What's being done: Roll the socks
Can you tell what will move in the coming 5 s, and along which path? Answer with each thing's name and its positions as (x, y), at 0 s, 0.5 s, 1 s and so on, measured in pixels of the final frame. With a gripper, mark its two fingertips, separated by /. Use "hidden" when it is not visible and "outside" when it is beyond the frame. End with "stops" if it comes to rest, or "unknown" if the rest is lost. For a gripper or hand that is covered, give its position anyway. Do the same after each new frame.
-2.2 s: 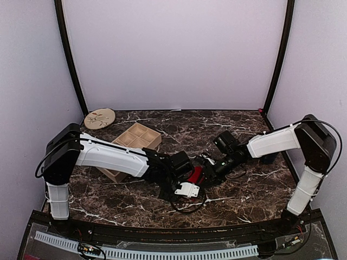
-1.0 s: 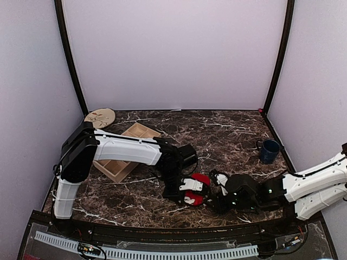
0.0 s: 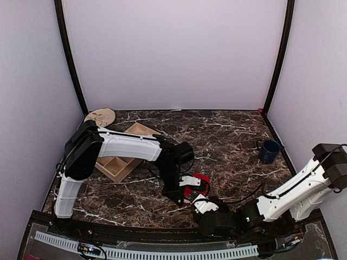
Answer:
red sock: (196, 188) (196, 190) (196, 190) (196, 190) (200, 192) (203, 193) (208, 194) (214, 194) (218, 195) (219, 195) (221, 196)
robot's left gripper: (182, 205)/(182, 205) (183, 206)/(182, 206) (183, 206)/(183, 206) (183, 206)/(183, 206) (183, 200)/(183, 203) (181, 197)/(182, 200) (184, 191)/(185, 194) (192, 189)/(193, 192) (202, 188)/(202, 192) (204, 196)/(204, 202) (207, 197)/(206, 204)
robot's right gripper: (192, 212)/(204, 200) (189, 205)/(201, 195) (191, 205)/(197, 199) (191, 203)/(191, 203) (193, 203)/(194, 203) (197, 205)/(197, 204) (202, 203)/(203, 203) (211, 204)/(211, 204) (213, 205)/(213, 205) (216, 206)/(216, 206) (216, 207)/(216, 207)

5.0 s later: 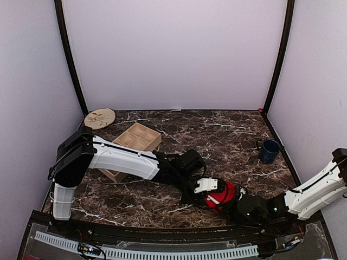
red sock: (221, 196) (222, 197) (222, 196) (224, 197) (224, 197) (217, 192) (204, 187) (194, 191) (189, 193) stops
robot's left gripper: (207, 198)/(206, 204) (211, 196)/(210, 203) (210, 201)/(208, 208) (210, 204)/(209, 208) (211, 206)/(211, 207) (203, 196)/(203, 197) (190, 196)/(190, 196) (180, 198)/(180, 198) (180, 202)/(180, 202) stops
robot's right gripper: (216, 207)/(216, 207) (218, 208)/(218, 208) (218, 208)/(218, 209) (218, 209)/(219, 210) (220, 209)/(221, 211) (219, 206)/(225, 209) (212, 196)/(220, 195) (206, 200)/(215, 193) (192, 205)/(200, 194) (188, 208)/(195, 196) (189, 204)/(193, 196)

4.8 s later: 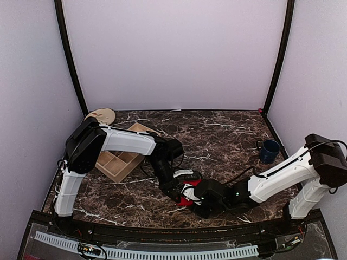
red sock: (190, 193) (189, 191) (189, 190) (189, 190) (189, 190) (192, 189) (193, 190) (195, 190) (196, 192) (196, 194) (196, 197)
robot's left gripper: (179, 202)/(179, 202) (179, 200)/(179, 201) (177, 197)/(178, 199) (175, 195)/(176, 197) (170, 185)/(172, 187) (166, 179)/(169, 181) (181, 181)/(184, 186) (183, 186)/(185, 193) (185, 187)/(186, 195) (189, 192)/(189, 201) (189, 197)/(188, 206)
robot's right gripper: (187, 206)/(193, 195) (190, 201)/(191, 200) (190, 200)/(190, 200) (191, 199)/(191, 199) (190, 199)/(191, 199) (195, 197)/(195, 197) (194, 199)/(194, 199) (196, 200)/(196, 200) (197, 202)/(197, 202) (197, 203)/(197, 203) (198, 205)/(198, 205)

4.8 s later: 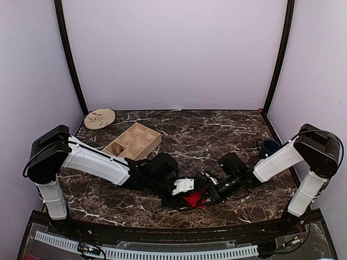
robot's left gripper: (190, 196)/(189, 205) (188, 195)/(188, 203) (192, 201)/(191, 205) (193, 205)/(192, 205) (193, 203)/(193, 204) (192, 203)/(192, 203) (190, 205)/(190, 205) (189, 205)/(189, 205) stops
robot's right gripper: (197, 204)/(198, 204) (198, 205)/(198, 205) (199, 207)/(199, 207) (198, 202)/(202, 202) (207, 193)/(213, 191) (217, 190)/(224, 188) (208, 202)/(215, 196) (198, 207)/(205, 197) (196, 209)/(202, 199) (196, 207)/(199, 202) (197, 206)/(197, 205)

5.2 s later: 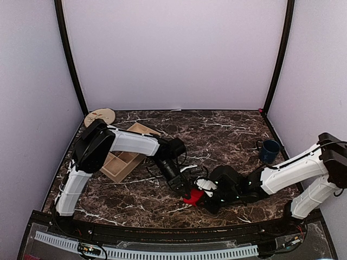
red sock: (194, 197) (198, 195) (200, 196) (201, 199) (201, 201) (201, 202) (201, 203) (201, 205) (197, 205) (195, 205) (193, 207)
robot's left gripper: (188, 197)/(189, 198) (183, 189)/(184, 191) (186, 185)/(187, 190) (192, 188)/(192, 196) (193, 199)/(191, 206) (193, 200)/(191, 207) (195, 203)/(193, 209) (193, 206)/(193, 207) (188, 205)/(187, 206) (186, 208)/(186, 209) (186, 210)/(186, 211)
robot's right gripper: (197, 203)/(197, 202) (199, 200)/(199, 200) (200, 202)/(201, 202) (201, 205)/(201, 205) (201, 208)/(201, 208) (200, 209)/(201, 209) (200, 210)/(201, 210) (198, 209)/(201, 208) (199, 199)/(204, 198) (208, 194)/(213, 192) (207, 204)/(213, 199)

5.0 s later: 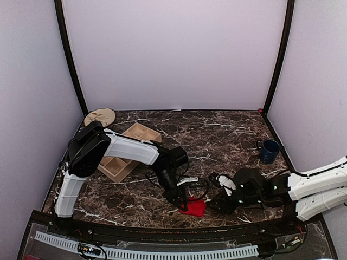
robot's left gripper: (186, 210)/(186, 211) (184, 212)/(184, 213) (184, 212)/(184, 212) (184, 212)/(183, 212) (183, 212)/(183, 212) (183, 212)/(183, 212) (184, 205)/(184, 206) (180, 194)/(181, 196) (172, 184)/(173, 188) (185, 189)/(186, 195) (191, 198)/(190, 206)
robot's right gripper: (208, 205)/(213, 199) (202, 213)/(208, 206) (194, 216)/(201, 206) (189, 218)/(196, 207) (191, 215)/(194, 210) (191, 215)/(192, 214) (193, 209)/(193, 209) (195, 206)/(195, 205) (196, 204)/(196, 204) (200, 204)/(200, 204) (200, 207)/(201, 207)

